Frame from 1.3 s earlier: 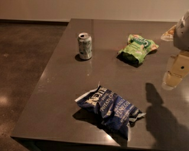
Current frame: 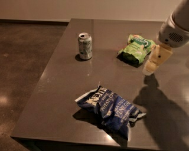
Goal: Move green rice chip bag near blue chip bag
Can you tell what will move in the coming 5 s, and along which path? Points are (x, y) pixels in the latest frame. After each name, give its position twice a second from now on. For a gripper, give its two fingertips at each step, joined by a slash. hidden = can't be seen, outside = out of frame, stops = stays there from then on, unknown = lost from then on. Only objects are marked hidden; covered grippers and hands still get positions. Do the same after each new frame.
green rice chip bag: (138, 49) (138, 49) (138, 49) (138, 49) (138, 49) (138, 49) (138, 48) (139, 48) (137, 51) (133, 56) (130, 62)
robot gripper: (146, 74)/(158, 37) (139, 66)/(154, 35) (132, 58)/(149, 33) (126, 58)/(146, 36) (122, 60)/(143, 39) (124, 60)/(140, 45) (130, 59)/(135, 55) (134, 59)/(138, 55) (135, 61)/(138, 58) (134, 65)/(137, 62) (132, 72)/(134, 69)

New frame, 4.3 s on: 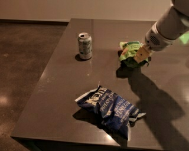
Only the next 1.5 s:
green rice chip bag: (134, 54) (131, 60) (128, 66) (126, 70)
robot gripper: (135, 63)/(137, 60) (132, 70)/(135, 67) (130, 76)/(132, 73) (129, 80)/(131, 77)

